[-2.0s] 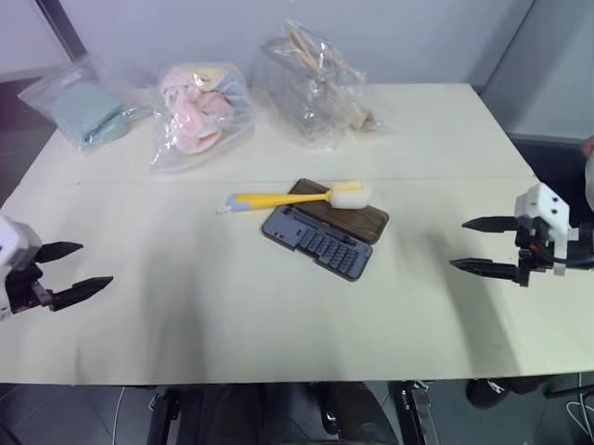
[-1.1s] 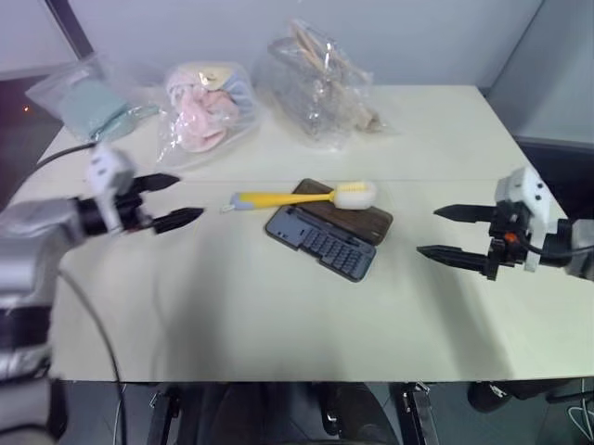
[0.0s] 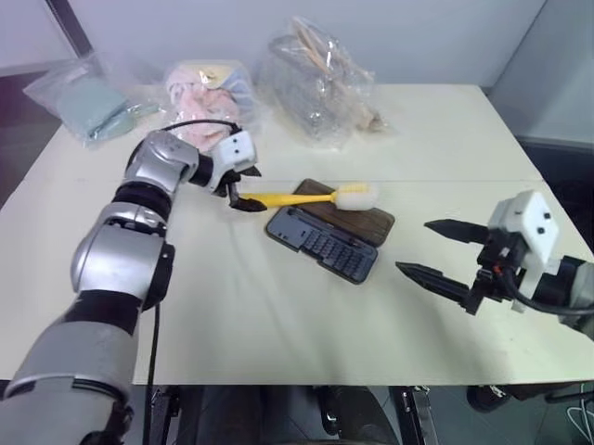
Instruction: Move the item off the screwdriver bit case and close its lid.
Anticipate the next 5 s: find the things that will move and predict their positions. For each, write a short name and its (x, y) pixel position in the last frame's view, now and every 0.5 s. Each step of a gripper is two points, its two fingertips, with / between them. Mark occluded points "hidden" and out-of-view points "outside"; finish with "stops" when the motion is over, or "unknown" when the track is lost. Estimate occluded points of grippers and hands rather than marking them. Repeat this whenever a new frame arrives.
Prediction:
yellow bottle brush: (301, 197) (301, 197) (291, 191) (129, 195) (42, 239) (56, 255) stops
dark screwdriver bit case: (326, 230) (326, 230) (326, 230) (326, 230) (326, 230) (326, 230) (325, 230) (318, 228) (301, 239) (258, 309) (253, 314)
left gripper: (262, 175)/(267, 208) (249, 192)/(258, 222) (238, 198)/(246, 218) (82, 240)/(97, 253) (12, 300)/(27, 309) (19, 244)/(54, 281) (114, 190)/(134, 237) (195, 225)/(200, 279) (189, 246)/(195, 299) (195, 312)/(199, 368) (204, 344)/(204, 349)
right gripper: (424, 224)/(394, 263) (428, 231)/(399, 271) (425, 230)/(397, 272) (381, 222)/(367, 268) (349, 229)/(351, 283) (352, 219)/(347, 265) (366, 188)/(347, 211) (368, 203)/(357, 212) (348, 216)/(346, 220) (292, 253)/(291, 257) (287, 257)/(286, 261)

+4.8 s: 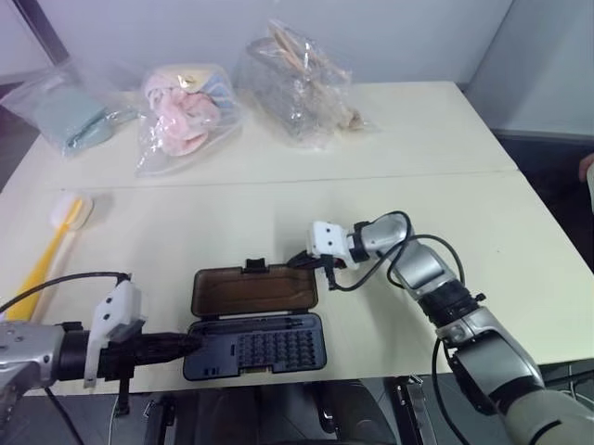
dark screwdriver bit case: (255, 321) (250, 305) (251, 301) (251, 296) (257, 292) (262, 289) (262, 289) (263, 289) (267, 314) (270, 323) (270, 324)
left gripper: (202, 340)/(202, 345) (207, 350)/(206, 354) (212, 336)/(211, 341) (217, 324)/(216, 327) (211, 291)/(211, 295) (191, 242)/(191, 245) (206, 236)/(206, 239) (228, 246)/(228, 250) (236, 285)/(235, 288) (256, 269)/(255, 272) (283, 291)/(280, 294)
right gripper: (288, 261)/(287, 265) (285, 251)/(284, 255) (285, 249)/(285, 252) (284, 243)/(284, 246) (291, 240)/(291, 243) (297, 238)/(297, 241) (297, 236)/(297, 239) (302, 217)/(301, 257) (355, 263)/(356, 316) (331, 335)/(332, 351) (282, 366)/(282, 370)

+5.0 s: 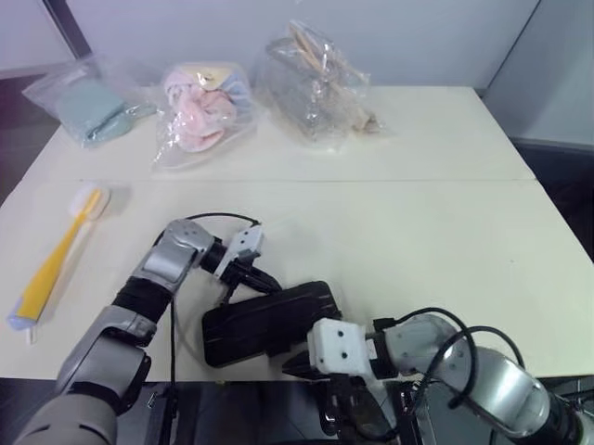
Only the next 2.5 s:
left gripper: (283, 291)/(280, 294) (290, 299)/(287, 303) (284, 295)/(281, 299) (276, 292)/(273, 296) (271, 289)/(268, 292) (279, 285)/(277, 288)
right gripper: (282, 366)/(282, 370) (263, 330)/(263, 334) (261, 344)/(261, 348) (260, 352)/(260, 356) (259, 347)/(259, 350) (266, 348)/(266, 351)

